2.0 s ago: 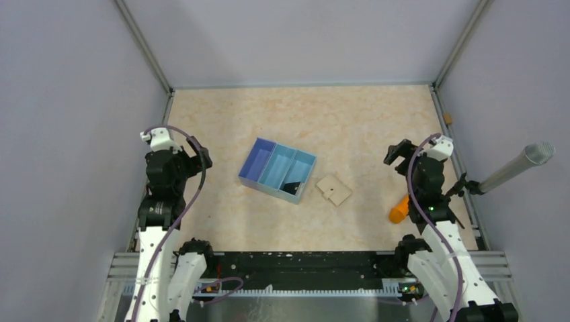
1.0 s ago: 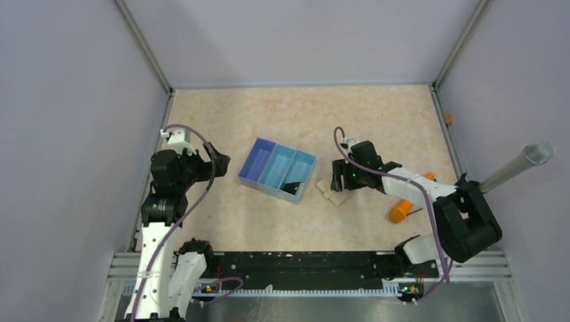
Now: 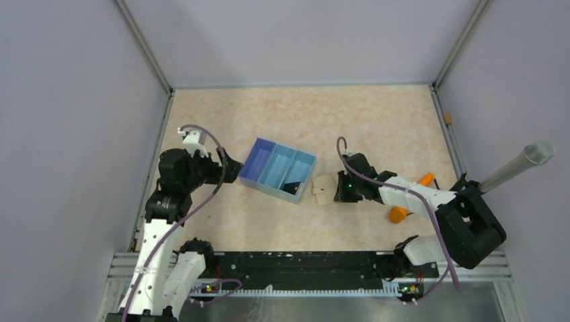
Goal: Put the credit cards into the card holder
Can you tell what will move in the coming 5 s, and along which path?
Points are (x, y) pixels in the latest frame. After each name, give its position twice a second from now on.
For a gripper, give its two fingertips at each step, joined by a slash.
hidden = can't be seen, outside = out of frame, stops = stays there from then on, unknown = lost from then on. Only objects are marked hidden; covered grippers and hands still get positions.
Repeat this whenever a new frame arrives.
beige card holder with blue sleeves: (325, 189) (329, 161) (302, 170) (294, 174) (293, 175) (292, 175) (289, 165) (289, 156) stops
robot's left gripper: (220, 164)/(242, 164) (261, 166)/(277, 174) (273, 153)/(285, 165) (284, 168)/(292, 177) (283, 167)/(292, 175) (286, 170)/(286, 170) (278, 156)/(278, 156) (278, 152)/(278, 152) (277, 150)/(277, 150) (276, 152)/(276, 152) (274, 157)/(274, 157)
robot's right gripper: (336, 199)/(337, 199) (341, 172)/(341, 172) (320, 177)/(320, 177) (308, 178)/(308, 178) (309, 180)/(309, 180) (307, 179)/(314, 171) (304, 162)/(310, 157) (290, 166)/(293, 163) (283, 163)/(284, 163) (273, 168)/(273, 168) (291, 159)/(307, 149)

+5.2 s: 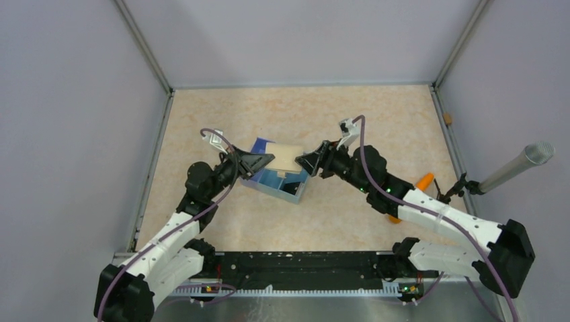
beige card holder with blue sleeves: (284, 157) (282, 159) (281, 159) (280, 161) (284, 170) (301, 185) (307, 194) (315, 202) (311, 210) (304, 216) (301, 220)
robot's left gripper: (273, 155)/(273, 155) (271, 156)/(271, 156) (270, 157)/(270, 157) (270, 159)/(270, 159) (268, 180)/(276, 176) (271, 186)/(287, 195) (292, 201)/(310, 218) (305, 208)/(307, 210) (298, 215)/(298, 215) (284, 219)/(284, 219) (283, 225)/(283, 225)
robot's right gripper: (297, 158)/(307, 156) (292, 170)/(299, 170) (295, 170)/(298, 169) (290, 165)/(293, 165) (293, 172)/(293, 172) (308, 179)/(308, 179) (315, 196)/(315, 196) (314, 201)/(314, 201) (313, 204)/(323, 204) (311, 221)/(319, 221) (311, 216)/(319, 217)

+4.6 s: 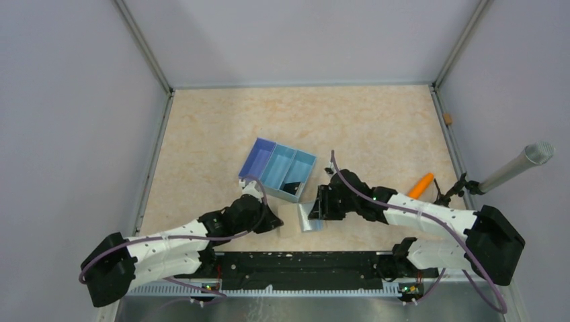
robot's left gripper: (282, 222)/(282, 222) (283, 226)/(283, 226) (283, 225)/(283, 225) (279, 226)/(279, 226) (269, 222)/(276, 219) (258, 222)/(265, 219) (253, 215)/(261, 212) (268, 204)/(279, 203) (301, 213)/(311, 215) (291, 222)/(299, 224) (288, 224)/(293, 225)
robot's right gripper: (309, 217)/(317, 217) (310, 216)/(318, 217) (305, 219)/(312, 219) (288, 222)/(296, 221) (275, 219)/(284, 217) (266, 216)/(276, 214) (266, 213)/(277, 211) (283, 189)/(297, 187) (314, 203)/(324, 204) (314, 216)/(320, 217) (313, 220)/(317, 220)

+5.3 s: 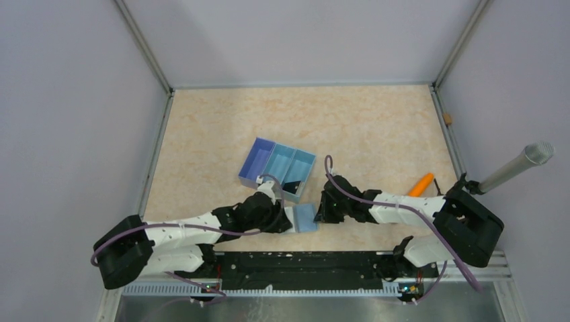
robot's left gripper: (282, 224)/(291, 224) (290, 179)/(304, 181) (291, 183)/(308, 187) (295, 185)/(308, 188) (299, 187)/(307, 189) (301, 186)/(306, 188) (300, 186)/(303, 187) (297, 186)/(303, 187) (295, 186)/(302, 188) (293, 186)/(300, 187) (291, 184)/(298, 186)

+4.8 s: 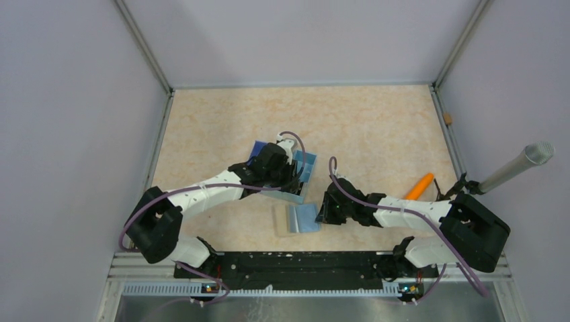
robot's left gripper: (291, 184)/(298, 185) (292, 185)/(298, 187) (293, 186)/(300, 188) (292, 186)/(301, 188) (293, 185)/(302, 188) (292, 185)/(300, 188) (291, 185)/(299, 187) (289, 184)/(296, 186) (288, 183)/(294, 185) (286, 181)/(291, 183) (279, 177)/(285, 180)

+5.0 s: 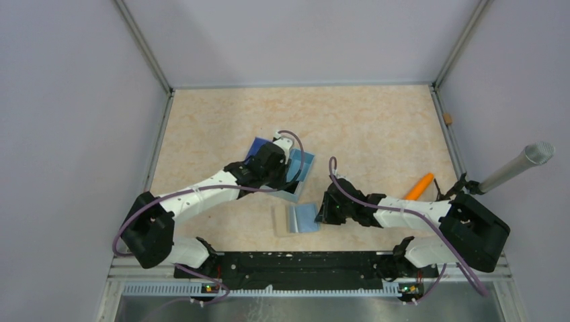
black credit card: (290, 186) (290, 186) (289, 184) (289, 182) (308, 201) (311, 207) (313, 202) (313, 210) (313, 218) (308, 219) (304, 222)
robot's left gripper: (279, 178)/(285, 180) (277, 180)/(279, 182) (280, 177)/(280, 177) (284, 174)/(284, 174) (303, 201)/(303, 201) (304, 198)/(311, 205) (312, 200)/(313, 200) (309, 203)/(309, 203) (314, 215)/(314, 215) (309, 217)/(309, 217) (301, 222)/(301, 222)
robot's right gripper: (316, 220)/(318, 220) (315, 220)/(317, 220) (318, 221)/(321, 221) (320, 201)/(335, 200) (309, 204)/(319, 198) (311, 207)/(311, 207) (313, 202)/(313, 202) (329, 197)/(343, 199) (340, 212)/(351, 214) (338, 211)/(344, 212) (343, 212)/(343, 212)

